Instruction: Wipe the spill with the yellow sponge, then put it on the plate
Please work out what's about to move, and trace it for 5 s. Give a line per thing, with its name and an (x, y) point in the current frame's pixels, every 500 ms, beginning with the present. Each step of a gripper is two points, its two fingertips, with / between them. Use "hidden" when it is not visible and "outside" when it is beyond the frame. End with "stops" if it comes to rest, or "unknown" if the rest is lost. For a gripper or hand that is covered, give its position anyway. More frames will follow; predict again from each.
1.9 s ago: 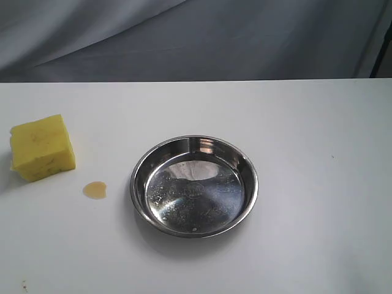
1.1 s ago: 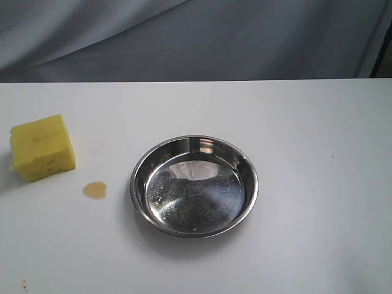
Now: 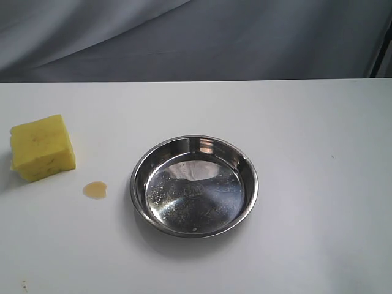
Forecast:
yellow sponge: (42, 148) (42, 148) (42, 148) (42, 148) (42, 148) (42, 148) (42, 148) (42, 148) (42, 148) (42, 148) (53, 152)
robot's right gripper: outside outside outside outside outside (258, 119)/(258, 119) (123, 133)/(123, 133) (76, 141)/(85, 136) (53, 133)/(84, 121) (52, 142)/(83, 133) (63, 142)/(69, 141)

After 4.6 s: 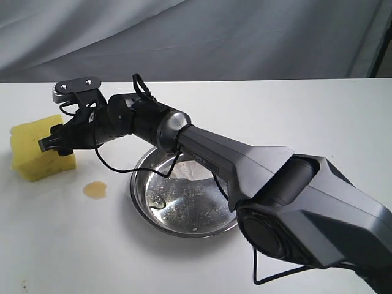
yellow sponge: (42, 148) (55, 152) (67, 157) (78, 175) (83, 175) (83, 175) (84, 177) (78, 191) (51, 223) (98, 179) (61, 214)
round steel plate: (194, 186) (194, 186) (194, 186) (194, 186) (194, 186) (194, 186) (194, 186) (194, 186) (196, 186) (208, 185) (211, 184)
robot's right gripper: (53, 144)/(84, 135) (65, 143)/(67, 143) (68, 125)/(68, 125) (101, 166)/(101, 166) (98, 166)/(124, 154) (54, 155)/(79, 132) (89, 173)/(96, 166) (82, 189)/(83, 188) (48, 223)/(49, 221) (122, 161)/(123, 160) (63, 206)/(64, 205)

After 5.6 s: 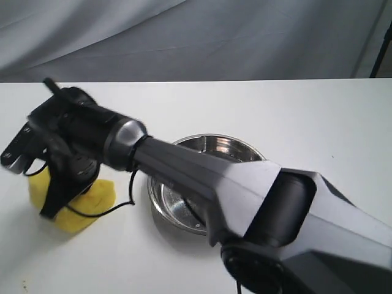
yellow sponge: (71, 196) (52, 219) (34, 241) (104, 171) (54, 216) (90, 186) (105, 173) (50, 222) (48, 228) (95, 182) (105, 173)
robot's right gripper: (78, 193)/(79, 192) (111, 165)/(112, 164) (30, 240)/(30, 239) (112, 167)/(113, 166) (60, 211)/(61, 209) (75, 198)/(76, 196) (118, 164)/(119, 163) (27, 248)/(28, 247) (82, 190)/(83, 189) (120, 166)/(120, 165) (16, 265)/(16, 263)

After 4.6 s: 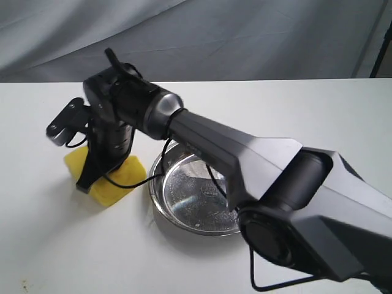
yellow sponge: (105, 173) (105, 173) (106, 172) (106, 171) (110, 168) (110, 168) (82, 193) (40, 236) (99, 176) (85, 192) (37, 234)
robot's right gripper: (107, 175)/(108, 174) (4, 283)/(4, 281) (72, 202)/(73, 201) (110, 170)/(111, 169) (36, 241)/(37, 239) (135, 155)/(136, 154) (77, 196)/(78, 195) (30, 247)/(31, 246) (122, 164)/(122, 163) (86, 192)/(87, 191) (35, 243)/(35, 241)

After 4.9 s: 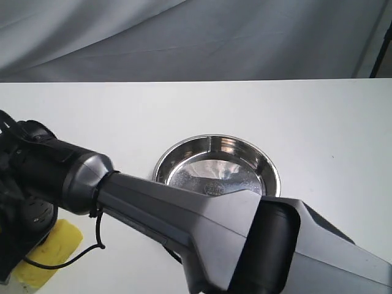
yellow sponge: (33, 246) (53, 183) (73, 120) (127, 102) (233, 150) (233, 175) (221, 180) stops
robot's right gripper: (30, 248)/(31, 246) (105, 182)/(106, 182) (106, 136)/(107, 135) (113, 50)/(114, 50) (242, 129)/(243, 129) (228, 157)/(230, 156) (215, 156)/(238, 147) (297, 135)/(297, 135) outside outside outside

